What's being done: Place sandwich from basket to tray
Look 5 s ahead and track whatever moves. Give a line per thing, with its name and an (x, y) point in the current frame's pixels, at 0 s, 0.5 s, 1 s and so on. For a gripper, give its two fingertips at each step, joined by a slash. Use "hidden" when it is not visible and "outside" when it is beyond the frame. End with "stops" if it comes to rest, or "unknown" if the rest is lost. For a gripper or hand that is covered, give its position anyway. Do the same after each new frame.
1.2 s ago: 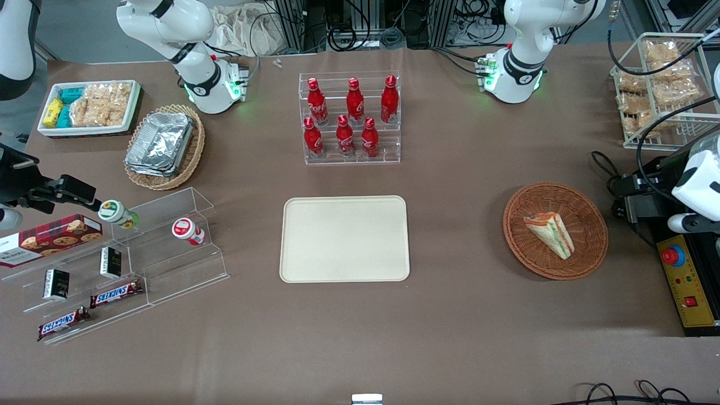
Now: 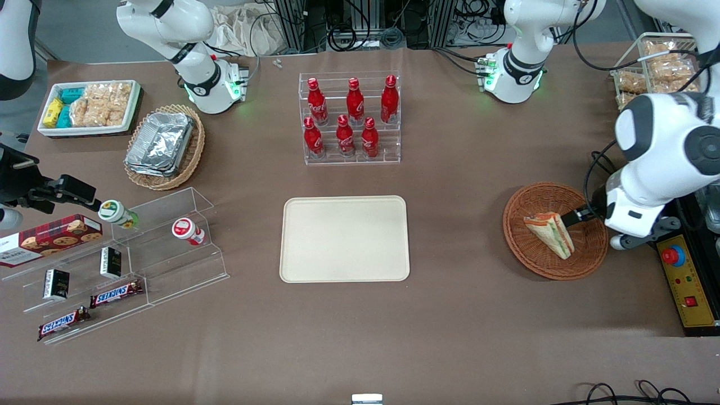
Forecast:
wrapped triangular sandwich: (551, 233) (551, 233) (559, 227) (570, 219) (581, 211) (532, 207) (458, 204) (417, 217) (395, 234) stops
gripper: (566, 225)/(598, 211) (543, 233)/(568, 217) (542, 239)/(564, 224) (548, 237)/(557, 230) (579, 217)/(587, 210) (549, 200)/(555, 198) (449, 185)/(455, 185) (396, 209)/(402, 210) (391, 228)/(396, 229) (379, 231)/(400, 233) (418, 214)/(454, 215)

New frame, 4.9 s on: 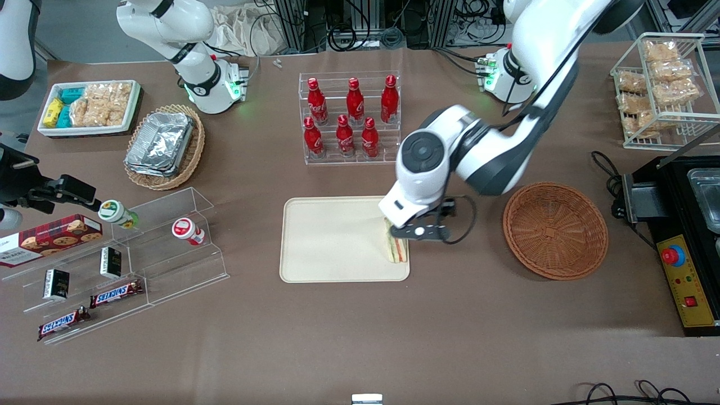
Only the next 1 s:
gripper: (407, 217)/(442, 218) (496, 204)/(538, 206) (570, 195)/(616, 194)

